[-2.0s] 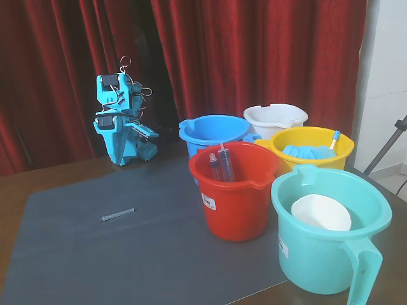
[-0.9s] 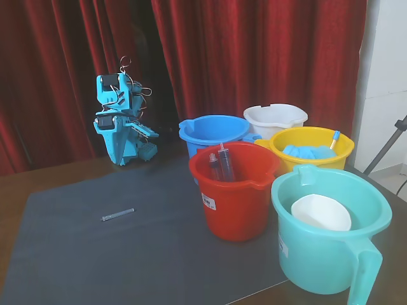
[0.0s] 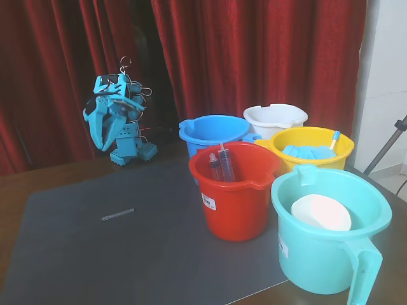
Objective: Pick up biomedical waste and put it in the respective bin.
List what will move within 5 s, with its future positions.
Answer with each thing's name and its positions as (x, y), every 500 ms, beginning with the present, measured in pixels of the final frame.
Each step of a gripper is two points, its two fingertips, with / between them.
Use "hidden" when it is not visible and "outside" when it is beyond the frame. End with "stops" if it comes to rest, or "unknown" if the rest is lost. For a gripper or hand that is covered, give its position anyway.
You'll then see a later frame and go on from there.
gripper: (105, 153)/(105, 153) (108, 153)/(108, 153) (113, 131)/(113, 131) (116, 186)/(116, 186) (117, 179)/(117, 179) (85, 174)/(85, 174) (102, 190)/(100, 177) (106, 190)/(101, 168) (120, 202)/(113, 182) (125, 220)/(117, 195) (125, 224)/(117, 199)

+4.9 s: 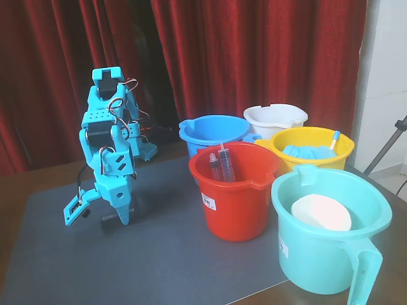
thin clear capped needle: (118, 215) (118, 215) (118, 215) (118, 215) (116, 223) (116, 226) (119, 214) (122, 172) (153, 124) (226, 97) (268, 97)
red bucket with syringes: (235, 189) (235, 189) (235, 189) (235, 189) (244, 191) (250, 193) stops
teal bucket with white bowl: (329, 230) (329, 230) (329, 230) (329, 230) (335, 229) (339, 228) stops
gripper: (125, 222)/(117, 197) (126, 227)/(117, 203) (124, 232)/(116, 207) (126, 241)/(118, 219) (123, 235)/(122, 233) (123, 236)/(122, 234) (121, 226)/(121, 225) (115, 172)/(114, 171) (142, 115)/(141, 115) (238, 104)/(237, 105) (277, 99)/(276, 100)

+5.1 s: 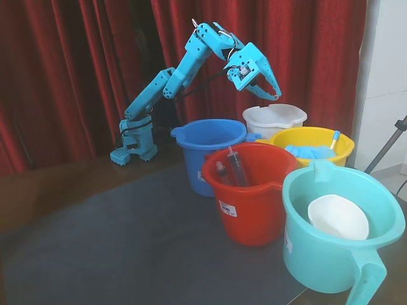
gripper: (279, 97)/(277, 99) (283, 90)/(282, 91) (283, 90)/(282, 92) (281, 81)/(255, 110) (189, 38)/(181, 52) (88, 57)/(88, 57) (130, 124)/(130, 124) (136, 162)/(136, 162) (120, 165)/(120, 165) stops

